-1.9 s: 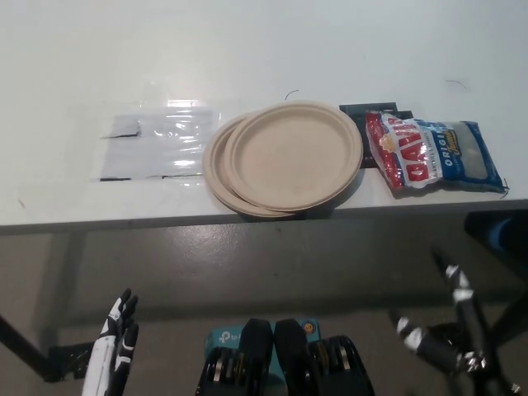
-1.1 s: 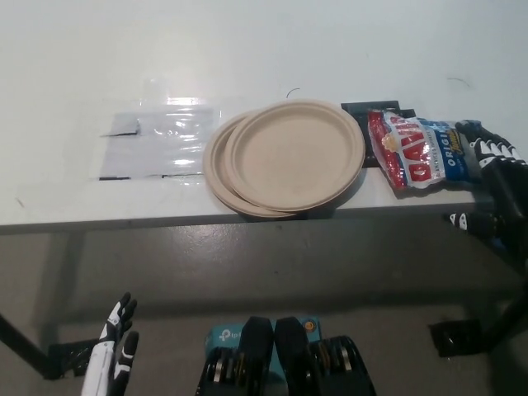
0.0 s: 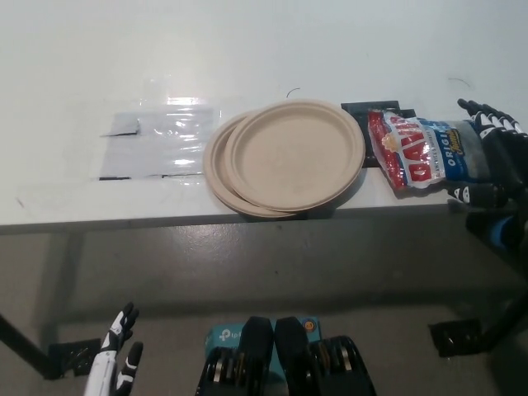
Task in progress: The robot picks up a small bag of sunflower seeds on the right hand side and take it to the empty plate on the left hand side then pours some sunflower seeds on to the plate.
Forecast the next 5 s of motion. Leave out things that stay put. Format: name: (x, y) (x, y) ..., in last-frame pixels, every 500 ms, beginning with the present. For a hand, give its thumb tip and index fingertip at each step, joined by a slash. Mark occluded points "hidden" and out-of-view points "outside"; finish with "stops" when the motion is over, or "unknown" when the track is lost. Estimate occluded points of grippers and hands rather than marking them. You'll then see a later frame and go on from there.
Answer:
red and blue sunflower seed bag: (434, 153) (434, 153) (434, 153) (434, 153) (434, 153) (434, 153) (434, 153) (434, 153) (431, 151) (435, 139) (423, 129)
left robot hand: (139, 344)/(130, 304) (140, 345)/(132, 305) (144, 346)/(134, 306) (148, 346)/(137, 306) (150, 346)/(140, 306) (152, 346)/(142, 306) (153, 346)/(143, 306) (153, 346)/(143, 306) (153, 347)/(143, 307) stops
right robot hand: (449, 191)/(460, 101) (449, 201)/(460, 111) (455, 196)/(464, 106) (465, 179)/(476, 86) (461, 184)/(471, 91) (451, 189)/(460, 100) (446, 184)/(454, 97) (440, 193)/(446, 105) (430, 186)/(441, 111) (434, 157)/(441, 115) (421, 147)/(432, 112)

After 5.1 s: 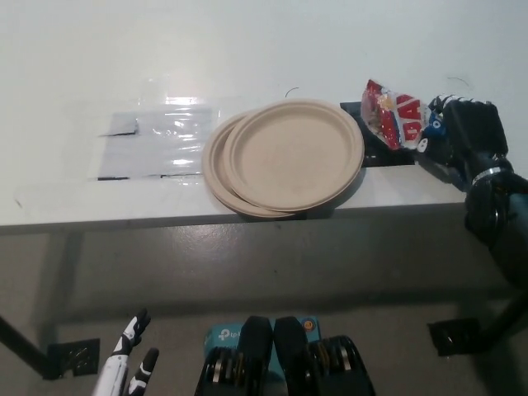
red and blue sunflower seed bag: (419, 128) (398, 121) (398, 115) (372, 119) (357, 136) (366, 132) (351, 114) (338, 140) (335, 147) stops
beige paper plate: (297, 155) (295, 155) (295, 155) (289, 158) (273, 161) stops
left robot hand: (154, 350)/(144, 310) (155, 350)/(145, 310) (155, 352)/(146, 312) (156, 353)/(147, 313) (158, 353)/(149, 312) (160, 354)/(152, 312) (164, 355)/(156, 312) (164, 351)/(156, 309) (165, 347)/(157, 303) (166, 344)/(158, 301) (167, 343)/(158, 299)
right robot hand: (417, 147)/(429, 111) (396, 144)/(405, 96) (394, 137)/(409, 92) (369, 145)/(375, 90) (363, 154)/(351, 107) (373, 147)/(358, 103) (361, 131)/(345, 91) (343, 149)/(326, 114) (336, 153)/(316, 130) (330, 154)/(303, 140) (331, 153)/(302, 142)

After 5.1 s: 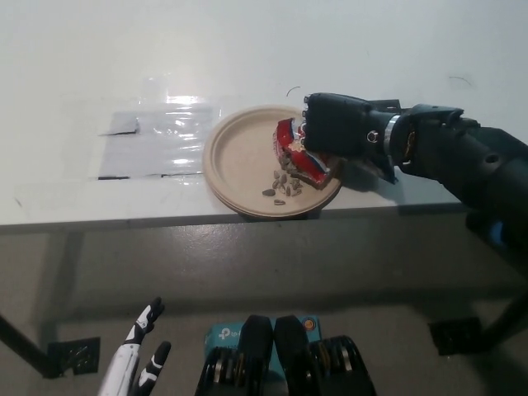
red and blue sunflower seed bag: (332, 148) (345, 136) (356, 119) (347, 122) (328, 148) (347, 133) (368, 103) (376, 99) (384, 105) (391, 118) (394, 123)
right robot hand: (331, 153)/(303, 143) (344, 142)/(316, 131) (356, 127)/(329, 111) (347, 130)/(320, 113) (328, 154)/(302, 142) (346, 142)/(323, 121) (370, 110)/(347, 85) (381, 108)/(359, 80) (388, 117)/(364, 79) (393, 132)/(363, 81) (377, 144)/(355, 84)

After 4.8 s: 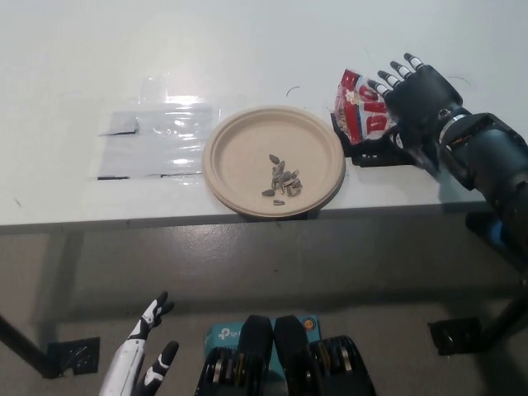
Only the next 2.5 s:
right robot hand: (395, 139)/(370, 82) (349, 152)/(333, 86) (332, 185)/(299, 147) (340, 239)/(294, 158) (351, 328)/(318, 216) (384, 394)/(373, 303)

